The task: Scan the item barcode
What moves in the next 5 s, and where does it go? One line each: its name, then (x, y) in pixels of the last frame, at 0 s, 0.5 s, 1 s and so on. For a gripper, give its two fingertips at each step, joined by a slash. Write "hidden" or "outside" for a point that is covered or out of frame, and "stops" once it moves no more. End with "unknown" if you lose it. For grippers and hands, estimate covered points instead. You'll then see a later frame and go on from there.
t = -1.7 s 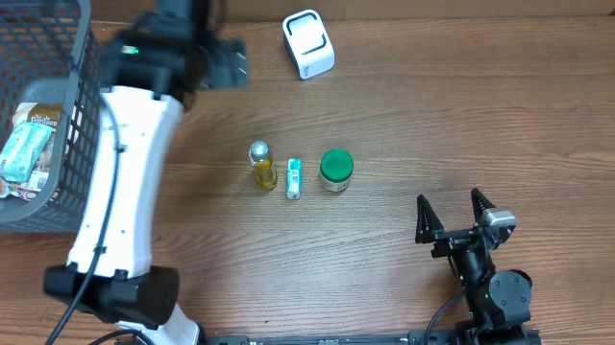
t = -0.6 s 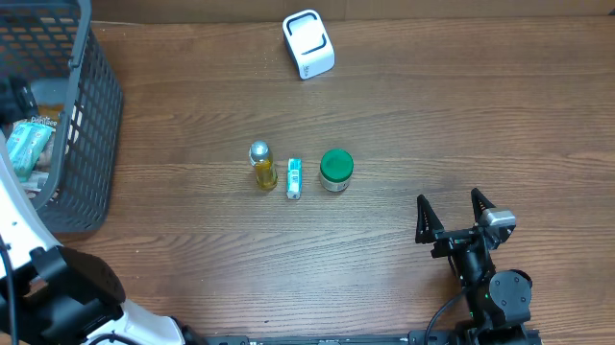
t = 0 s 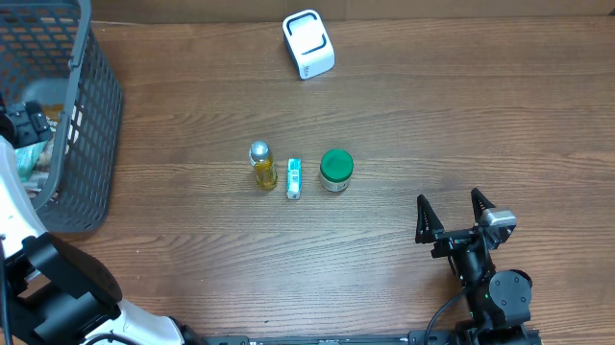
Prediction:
brown and white snack pouch: (28, 151) (28, 151) (28, 151) (28, 150) (28, 147) (8, 108) (4, 81) (139, 80) (206, 132) (211, 173) (204, 177)
teal packet: (25, 151) (25, 151) (25, 151) (25, 151) hidden hidden hidden (148, 75) hidden (208, 175) (199, 177)
robot's left gripper: outside/(35, 127) outside/(50, 145) (8, 166)/(61, 161) (16, 165)/(67, 163) (34, 161)/(36, 161) outside outside (138, 95)/(140, 94) (197, 143)/(198, 142) (207, 181)/(210, 181) (194, 188)/(239, 182)

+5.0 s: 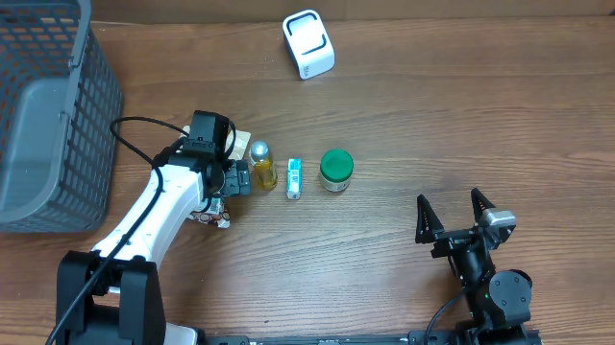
robot's left gripper: (194, 188)/(239, 182) (191, 163)/(238, 159) (178, 118)/(229, 113) (146, 121)/(196, 107) stops

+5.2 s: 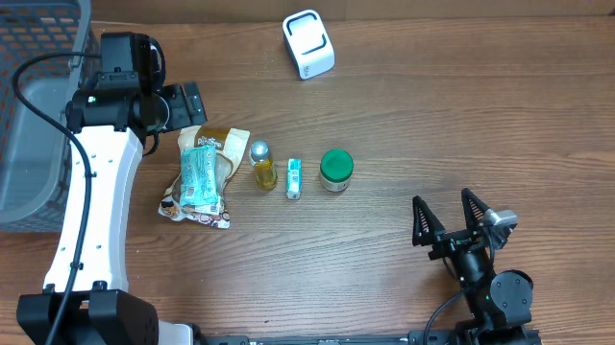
white jar with green lid: (336, 171) (336, 171) (336, 171) (336, 171) (336, 171) (336, 171) (336, 171) (336, 171) (345, 175) (353, 179) (357, 182)
robot's right gripper: (419, 199)/(461, 191) (438, 199)/(483, 192) (448, 180)/(497, 178) (430, 180)/(481, 189) (406, 156)/(445, 167) (349, 148)/(395, 156) (317, 156)/(362, 156) (312, 169)/(356, 167) (314, 171)/(356, 170) (341, 181)/(369, 181) (334, 179)/(379, 183)

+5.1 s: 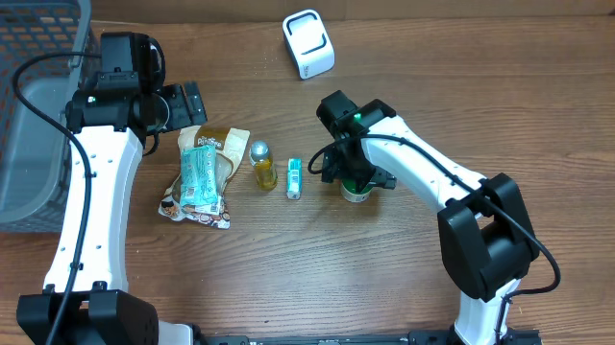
white jar with green lid: (357, 182) (357, 182) (357, 182) (357, 182) (359, 187) (345, 198) (329, 205) (323, 207) (319, 207) stops
robot's right gripper: (336, 178)/(380, 182) (342, 178)/(379, 184) (345, 181)/(373, 186) (344, 181)/(372, 186) (346, 184)/(372, 188) (328, 188)/(355, 194) (315, 203)/(341, 213) (307, 204)/(333, 216) (303, 204)/(328, 216) stops

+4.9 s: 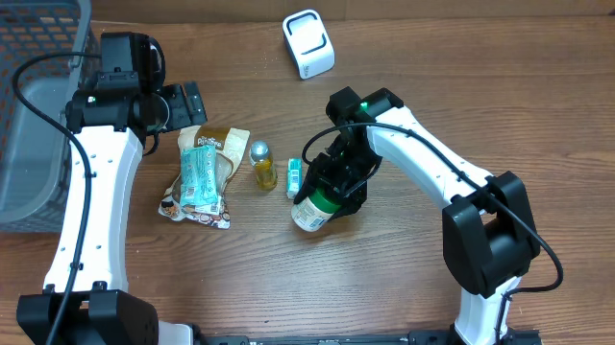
white jar with green lid: (316, 209) (314, 210) (312, 212) (315, 204) (317, 199) (317, 199) (317, 199) (317, 199) (326, 191) (345, 141) (335, 53)
robot's right gripper: (300, 205)/(325, 218) (299, 206)/(324, 219) (296, 207)/(321, 222) (303, 195)/(326, 214) (301, 194)/(323, 213) (300, 194)/(322, 213) (300, 194)/(322, 213) (300, 194)/(322, 213) (311, 190)/(335, 205) (340, 128)/(363, 141) (322, 38)/(345, 41)

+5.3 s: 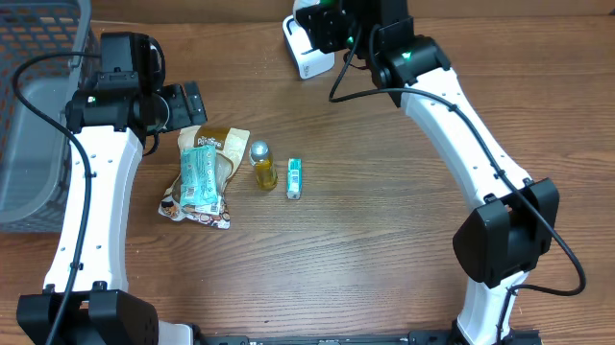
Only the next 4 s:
white jar with green lid: (310, 12) (306, 12) (303, 8) (308, 9) (327, 11) (350, 22) (426, 154) (463, 178) (460, 185)
robot's right gripper: (304, 13)/(331, 6) (298, 18)/(323, 10) (293, 18)/(317, 11) (295, 15)/(318, 8) (298, 23)/(320, 18) (350, 30)/(378, 28) (414, 152)/(441, 157) (450, 174)/(476, 184) (442, 178)/(486, 195)

